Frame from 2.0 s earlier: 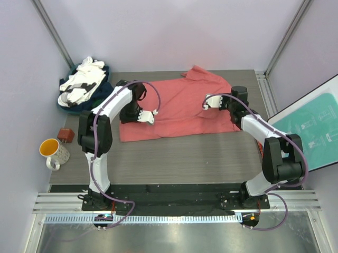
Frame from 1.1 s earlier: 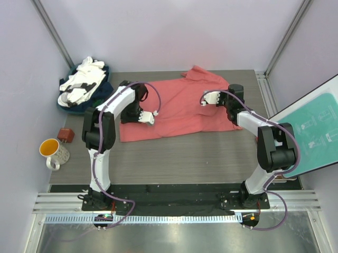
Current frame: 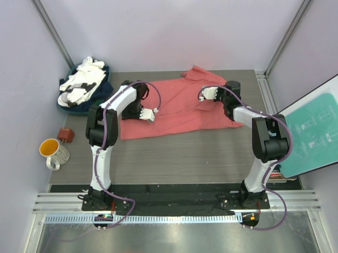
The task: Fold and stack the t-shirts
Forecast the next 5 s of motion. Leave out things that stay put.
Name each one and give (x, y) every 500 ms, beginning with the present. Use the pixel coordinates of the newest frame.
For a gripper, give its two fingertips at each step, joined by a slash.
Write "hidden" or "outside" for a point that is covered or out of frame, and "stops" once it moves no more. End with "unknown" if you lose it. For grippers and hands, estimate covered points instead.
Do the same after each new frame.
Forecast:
robot's left gripper: (124, 119)/(124, 120) (123, 118)/(123, 118) (124, 117)/(124, 117) (123, 116)/(123, 116) (123, 112)/(123, 112) (120, 105)/(119, 118) (124, 100)/(122, 116) stops
robot's right gripper: (226, 85)/(226, 85) (225, 84)/(225, 84) (225, 82)/(225, 82) (227, 80)/(227, 80) (227, 83)/(227, 80) (226, 92)/(229, 80) (212, 105)/(214, 95) (206, 109)/(207, 102) (204, 105)/(204, 99) (203, 97)/(204, 92) (194, 96)/(195, 92)

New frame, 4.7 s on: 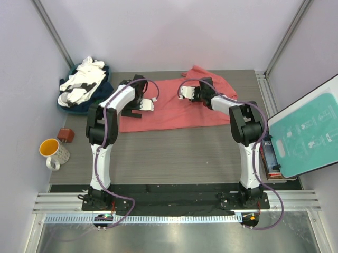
coral red t-shirt: (181, 102) (181, 102) (181, 102) (181, 102) (180, 101) (183, 103) (185, 112) (182, 127) (182, 134) stops
robot's left gripper: (124, 100)/(123, 116) (124, 99)/(123, 115) (127, 100)/(126, 116) (128, 125)/(123, 140) (129, 124)/(125, 139) (127, 128)/(127, 128) (125, 135)/(125, 135) (121, 156)/(120, 156) (130, 143)/(121, 157) (120, 101)/(126, 114) (121, 106)/(127, 118)
robot's right gripper: (200, 95)/(200, 91) (193, 88)/(194, 84) (210, 89)/(213, 82) (222, 124)/(223, 117) (222, 122)/(224, 115) (224, 121)/(224, 121) (226, 136)/(226, 136) (225, 153)/(224, 153) (230, 164)/(225, 148) (220, 104)/(231, 95) (216, 95)/(226, 93)

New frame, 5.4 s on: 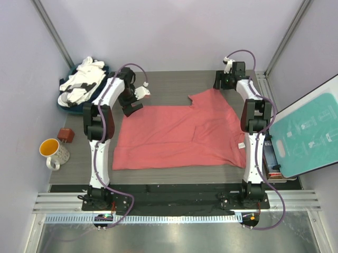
robot's left gripper: (124, 103)/(129, 116) (124, 99)/(129, 113) (124, 100)/(128, 114) (124, 98)/(129, 112) (126, 95)/(132, 107) (129, 103)/(132, 114) (128, 107)/(128, 113) (128, 107)/(129, 113) (128, 105)/(129, 113) (129, 103)/(130, 111) (128, 99)/(129, 106)
robot's right gripper: (213, 87)/(222, 87) (208, 91)/(215, 89) (209, 91)/(214, 90) (214, 90)/(214, 90) (220, 86)/(220, 86) (221, 84)/(221, 84) (218, 84)/(218, 84) (217, 86)/(217, 86) stops

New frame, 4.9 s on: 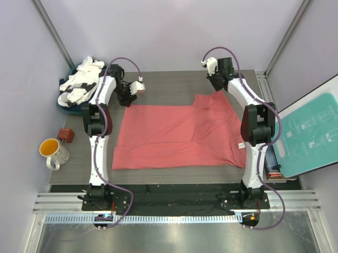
coral red t-shirt: (182, 134) (182, 134) (182, 133) (182, 133) (181, 133) (181, 136) (181, 139) (180, 141) (180, 142) (180, 145) (181, 146)
robot's left gripper: (129, 99)/(130, 106) (128, 101)/(129, 108) (130, 105)/(130, 106) (128, 107)/(128, 107) (126, 102)/(126, 102) (122, 109)/(122, 109) (120, 112)/(120, 113) (122, 112)/(122, 112) (124, 111)/(124, 111) (122, 120)/(122, 120) (121, 130)/(121, 130)
robot's right gripper: (215, 86)/(215, 86) (215, 86)/(215, 86) (215, 86)/(215, 86) (219, 87)/(219, 87) (225, 87)/(225, 87) (228, 96)/(228, 96) (228, 117)/(228, 117) (239, 113)/(239, 113) (238, 128)/(238, 128) (238, 136)/(238, 136) (237, 143)/(237, 143)

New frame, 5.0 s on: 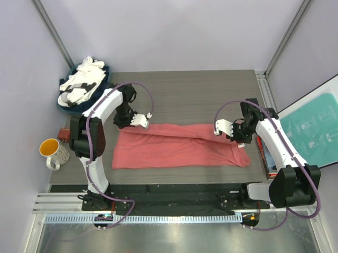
robot's left gripper: (121, 129)/(121, 129) (121, 133)/(121, 133) (120, 137)/(119, 137) (119, 141)/(117, 144) (122, 115)/(120, 121) (124, 114)/(122, 121) (124, 114)/(122, 120) (125, 114)/(123, 120) (127, 114)/(125, 120) stops
robot's right gripper: (237, 142)/(237, 142) (235, 148)/(235, 148) (233, 151)/(233, 151) (233, 157)/(232, 152) (226, 155)/(225, 146) (213, 134)/(214, 130) (210, 138)/(210, 134) (209, 138)/(209, 134) (209, 135)/(209, 135) (209, 135)/(209, 135) (207, 138)/(208, 135)

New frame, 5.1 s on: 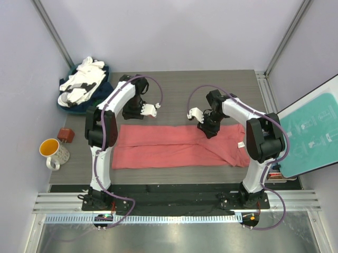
robot's left gripper: (128, 113)/(126, 120) (128, 112)/(126, 118) (129, 111)/(127, 118) (130, 110)/(128, 117) (130, 110)/(128, 116) (132, 113)/(130, 119) (131, 115)/(129, 121) (131, 119)/(130, 119) (131, 120)/(131, 120) (130, 130)/(130, 130) (127, 131)/(127, 131)
robot's right gripper: (208, 138)/(208, 134) (209, 139)/(209, 135) (209, 138)/(209, 138) (207, 139)/(207, 139) (204, 153)/(204, 153) (205, 165)/(204, 161) (219, 137)/(219, 136) (228, 128)/(228, 128) (232, 130)/(232, 130) (230, 133)/(230, 133) (230, 134)/(230, 134)

